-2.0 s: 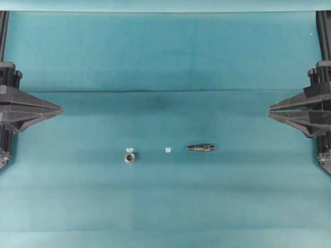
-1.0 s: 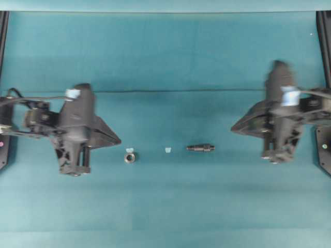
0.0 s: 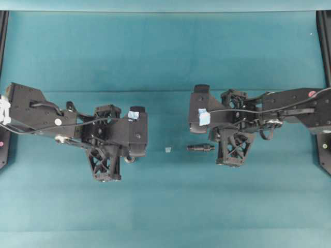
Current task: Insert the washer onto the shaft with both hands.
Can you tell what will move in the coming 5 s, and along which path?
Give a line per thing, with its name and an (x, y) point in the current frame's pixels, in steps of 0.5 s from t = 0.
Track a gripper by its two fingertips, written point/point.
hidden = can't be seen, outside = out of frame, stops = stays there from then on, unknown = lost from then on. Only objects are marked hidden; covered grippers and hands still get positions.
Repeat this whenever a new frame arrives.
robot's left gripper: (133, 153)/(133, 154) (136, 151)/(136, 158) (133, 146)/(133, 178) (133, 147)/(133, 178) (132, 148)/(132, 179) (133, 144)/(133, 174) (134, 143)/(135, 173) (133, 144)/(134, 173) (133, 155)/(133, 166) stops
robot's right gripper: (211, 137)/(211, 137) (207, 144)/(208, 135) (206, 160)/(207, 126) (206, 162)/(208, 129) (206, 163)/(207, 130) (206, 163)/(207, 131) (205, 163)/(207, 130) (206, 162)/(207, 132) (206, 149)/(207, 143) stops

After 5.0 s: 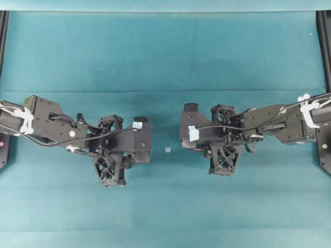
metal washer: (129, 158) (132, 159) (138, 158) (143, 156) (153, 155) (160, 155) (165, 156) (166, 156) stops
dark metal shaft: (201, 147) (203, 146) (202, 147) (201, 153) (201, 164) (198, 168) (195, 168) (190, 166) (186, 163) (182, 161) (179, 160)
robot's left gripper: (132, 155)/(132, 166) (134, 156)/(134, 167) (139, 155)/(138, 166) (146, 153)/(145, 165) (154, 151)/(154, 163) (164, 151)/(163, 163) (167, 152)/(167, 164) (171, 152)/(170, 164) stops
robot's right gripper: (206, 147)/(206, 144) (210, 146)/(210, 143) (206, 146)/(206, 143) (206, 155)/(205, 152) (206, 165)/(206, 162) (202, 168)/(202, 165) (199, 169)/(199, 166) (196, 165)/(196, 161) (191, 163)/(191, 160) (189, 163)/(189, 160) (187, 163)/(187, 160)

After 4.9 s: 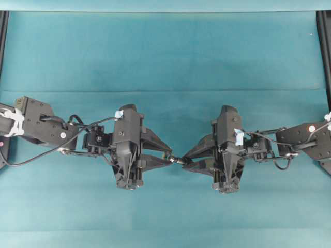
metal washer: (168, 157) (170, 157) (173, 157) (174, 157) (176, 156) stops
robot's left gripper: (171, 153)/(170, 165) (173, 153)/(172, 165) (176, 153)/(175, 166) (176, 154)/(176, 166) (181, 155)/(181, 167) (181, 155)/(181, 167) (181, 154)/(181, 166) (181, 144)/(181, 176) (178, 143)/(178, 174) (164, 141)/(163, 172) (142, 137)/(141, 169)
robot's right gripper: (187, 163)/(187, 160) (186, 161)/(187, 157) (186, 160)/(186, 156) (184, 159)/(185, 156) (182, 159)/(182, 155) stops

